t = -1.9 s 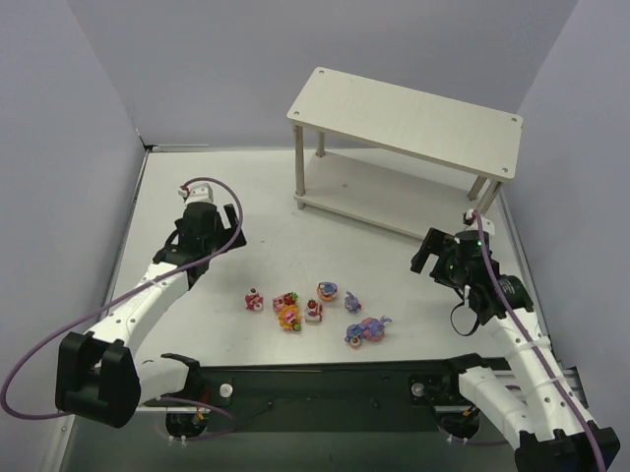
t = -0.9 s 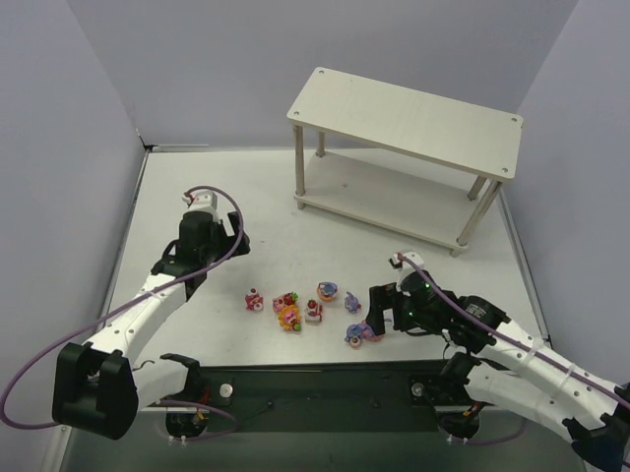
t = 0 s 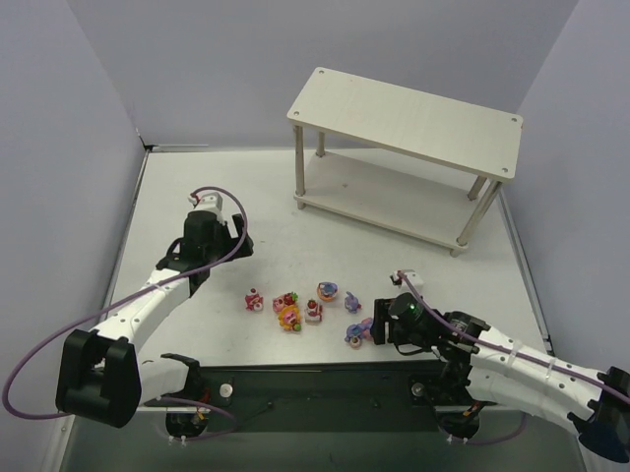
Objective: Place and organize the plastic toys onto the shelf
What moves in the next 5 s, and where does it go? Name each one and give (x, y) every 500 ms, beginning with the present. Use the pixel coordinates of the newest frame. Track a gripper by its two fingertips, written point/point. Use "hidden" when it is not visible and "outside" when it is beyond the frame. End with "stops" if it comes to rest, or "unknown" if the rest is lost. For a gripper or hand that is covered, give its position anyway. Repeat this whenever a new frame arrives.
purple bunny toy on pink donut: (373, 328) (373, 328) (373, 328) (380, 303) (404, 209) hidden hidden (476, 147) stops
robot's right gripper: (371, 332)/(390, 330) (365, 329)/(381, 326) (368, 331)/(378, 329) (374, 310)/(385, 309) (397, 211)/(409, 215) (458, 155)/(470, 163) (466, 144)/(478, 152) (471, 142)/(482, 150) (472, 140)/(486, 151) (467, 134)/(489, 153) (423, 176)/(452, 186)

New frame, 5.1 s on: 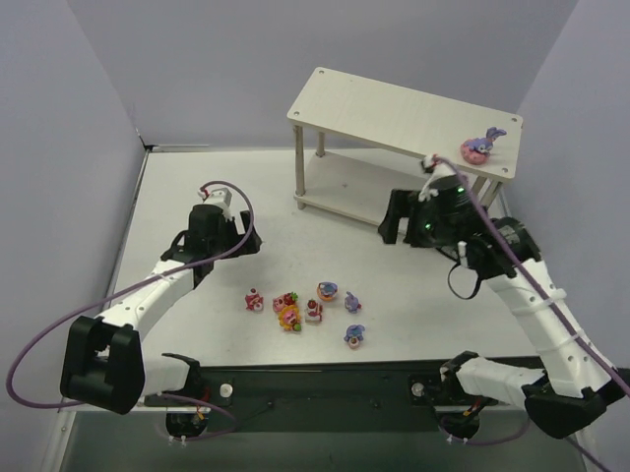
robot's right gripper: (379, 229)/(408, 229) (349, 307)/(374, 298) (341, 327)/(368, 313) (332, 348)/(362, 334) (341, 340)/(374, 337) (346, 339)/(376, 339) (343, 337)/(365, 336) (343, 337)/(362, 336) (346, 335)/(361, 334) (346, 303)/(362, 303) (386, 179)/(405, 181)

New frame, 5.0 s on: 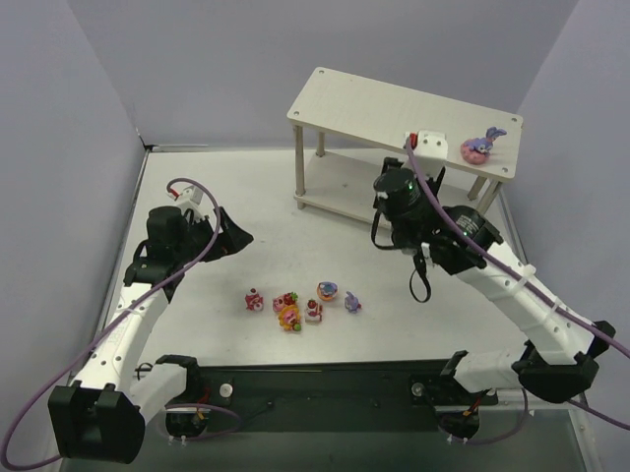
robot's right gripper: (386, 186)/(404, 188) (402, 129)/(421, 130) (409, 130)/(427, 130) (416, 128)/(433, 131) (413, 128)/(437, 132) (395, 139)/(430, 142) (367, 247)/(396, 241) (343, 312)/(369, 306) (326, 301)/(352, 294) (316, 293)/(339, 287) (315, 289)/(333, 287)

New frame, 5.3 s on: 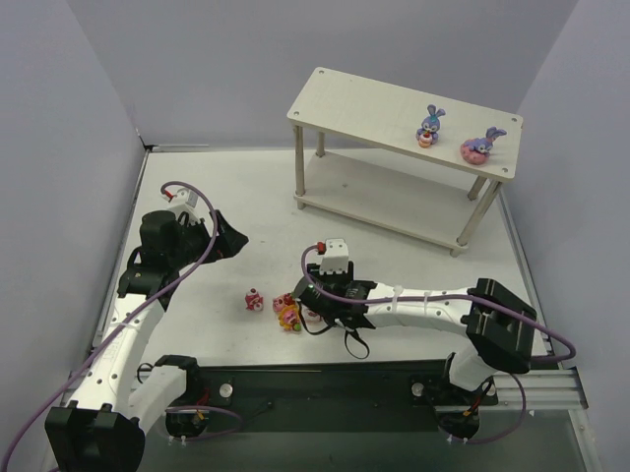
robot's right gripper: (316, 287)/(332, 285) (317, 285)/(328, 284) (318, 266)/(330, 265) (358, 155)/(371, 157) (378, 112)/(392, 115) (383, 108)/(397, 110) (389, 103)/(402, 106) (381, 104)/(394, 107) stops

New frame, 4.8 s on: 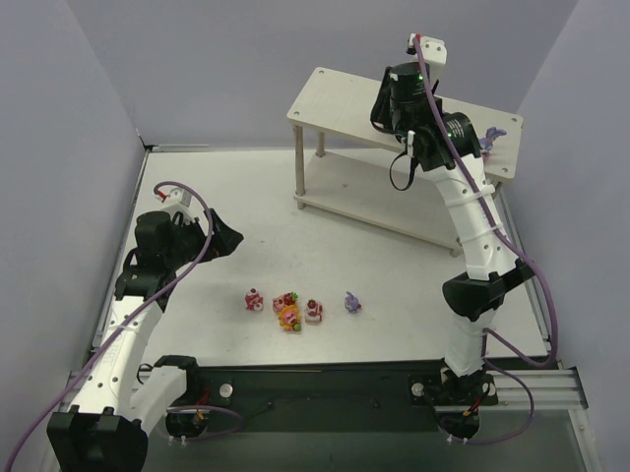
purple bunny toy in orange cup: hidden hidden hidden hidden hidden hidden (388, 115) hidden (384, 166) (366, 193) (361, 199)
robot's left gripper: (215, 243)/(242, 236) (214, 242)/(241, 235) (214, 242)/(241, 235) (213, 242)/(241, 235) (213, 243)/(241, 236) (213, 243)/(241, 236) (213, 243)/(240, 235) (237, 230)/(262, 236) (319, 219)/(348, 244) (346, 211)/(373, 233) (349, 204)/(375, 222)
robot's right gripper: (381, 104)/(396, 107) (383, 104)/(395, 107) (384, 104)/(395, 107) (386, 107)/(398, 110) (383, 108)/(395, 111) (378, 105)/(397, 110) (379, 104)/(392, 107) (377, 109)/(389, 112) (377, 159)/(389, 162) (355, 191)/(366, 194) (354, 187)/(366, 191)

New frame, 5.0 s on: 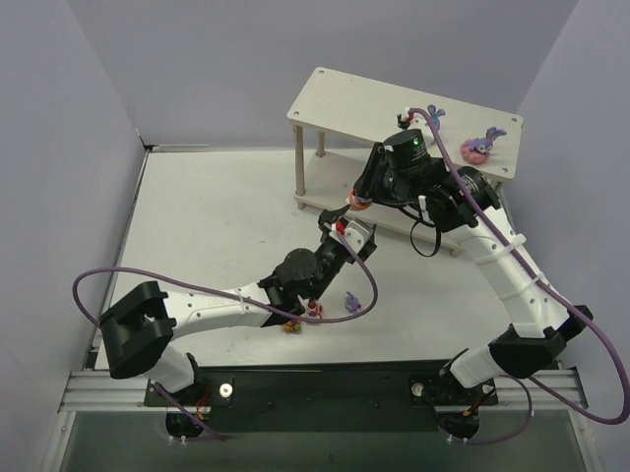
purple bunny toy in orange cup: (361, 199) (360, 199) (357, 206) (355, 206) (358, 207) (360, 208) (349, 195) (340, 126) (366, 116) (381, 112) (382, 108)
robot's left gripper: (349, 205)/(375, 223) (346, 199)/(373, 215) (347, 192)/(376, 207) (344, 197)/(375, 214) (348, 202)/(369, 213) (349, 202)/(370, 214) (349, 204)/(368, 216) (337, 132)/(356, 141) (363, 123)/(381, 130) (372, 123)/(390, 130) (374, 115)/(393, 123)
robot's right gripper: (354, 188)/(366, 191) (353, 189)/(365, 192) (348, 201)/(359, 204) (349, 198)/(360, 200) (351, 198)/(362, 201) (351, 197)/(365, 201) (361, 172)/(385, 180) (406, 230)/(427, 235) (399, 292)/(418, 296) (398, 301)/(415, 305) (396, 302)/(413, 306)

